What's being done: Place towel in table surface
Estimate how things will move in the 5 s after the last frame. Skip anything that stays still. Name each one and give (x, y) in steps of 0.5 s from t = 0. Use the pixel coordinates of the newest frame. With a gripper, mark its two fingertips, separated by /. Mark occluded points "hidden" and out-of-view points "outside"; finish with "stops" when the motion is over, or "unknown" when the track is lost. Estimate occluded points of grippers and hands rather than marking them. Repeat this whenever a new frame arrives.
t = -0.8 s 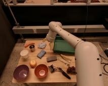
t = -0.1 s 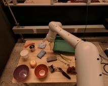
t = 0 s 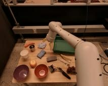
robot's right gripper: (50, 49)/(43, 42) (50, 49)/(43, 42) (50, 49)/(43, 42) (50, 48)/(43, 41) (48, 47)/(42, 39) (47, 45)/(41, 38) (47, 45)/(41, 38) (45, 46)/(39, 39) (45, 47)/(38, 41) (45, 47)/(38, 42) (45, 48)/(38, 43)

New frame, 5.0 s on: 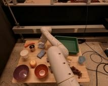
light blue towel: (42, 46) (42, 45) (42, 46) (42, 46) (42, 41) (42, 36) (42, 30) (42, 31) (43, 38) (44, 46) (44, 47)
robot's right gripper: (45, 48)/(38, 43) (44, 48)/(39, 43) (42, 46)/(41, 45) (42, 46)/(41, 45) (42, 41)/(41, 41) (42, 34)/(41, 34) (42, 29)/(41, 28) (42, 30)/(42, 30) (43, 38)/(42, 37) (44, 45)/(43, 45) (45, 47)/(42, 45)

